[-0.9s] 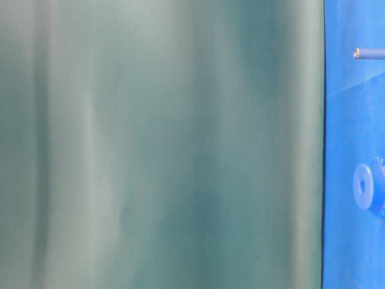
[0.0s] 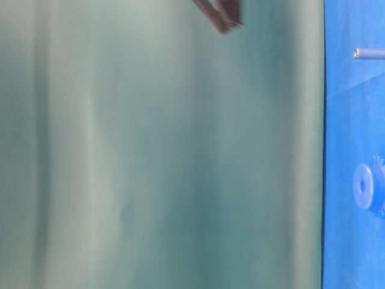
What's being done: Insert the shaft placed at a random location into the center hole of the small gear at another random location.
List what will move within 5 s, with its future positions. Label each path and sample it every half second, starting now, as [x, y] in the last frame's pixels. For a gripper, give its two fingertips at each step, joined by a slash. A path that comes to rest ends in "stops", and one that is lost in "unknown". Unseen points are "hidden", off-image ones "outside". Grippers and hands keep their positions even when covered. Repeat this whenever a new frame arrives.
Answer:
light blue cylindrical shaft: [378, 54] [378, 54] [378, 54] [378, 54] [378, 53] [321, 51] [313, 58] [309, 125] [310, 178] [326, 185] [337, 186]
black robot gripper: [239, 24]/[224, 30] [323, 49]/[301, 48] [350, 55]/[332, 54] [363, 58]/[354, 56] [364, 59]/[357, 58] [305, 57]/[299, 56] [298, 64]/[292, 63] [295, 130]/[290, 129] [296, 184]/[291, 183] [311, 192]/[306, 191] [324, 194]/[319, 193]

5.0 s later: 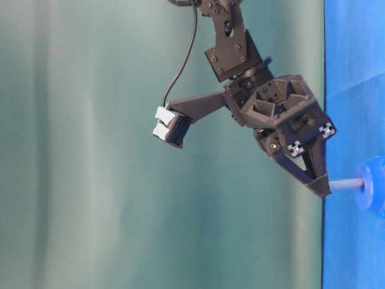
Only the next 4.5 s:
light blue cylindrical shaft: [339, 185] [310, 188] [319, 189] [332, 189] [325, 190] [331, 190] [358, 188] [376, 187] stops
black robot gripper: [326, 194]/[321, 193] [296, 195]/[291, 194] [305, 196]/[301, 195] [319, 197]/[314, 196] [311, 198]/[306, 197] [317, 199]/[313, 198] [345, 198]/[340, 197] [348, 195]/[343, 194] [316, 195]/[310, 192] [284, 195]/[277, 191]

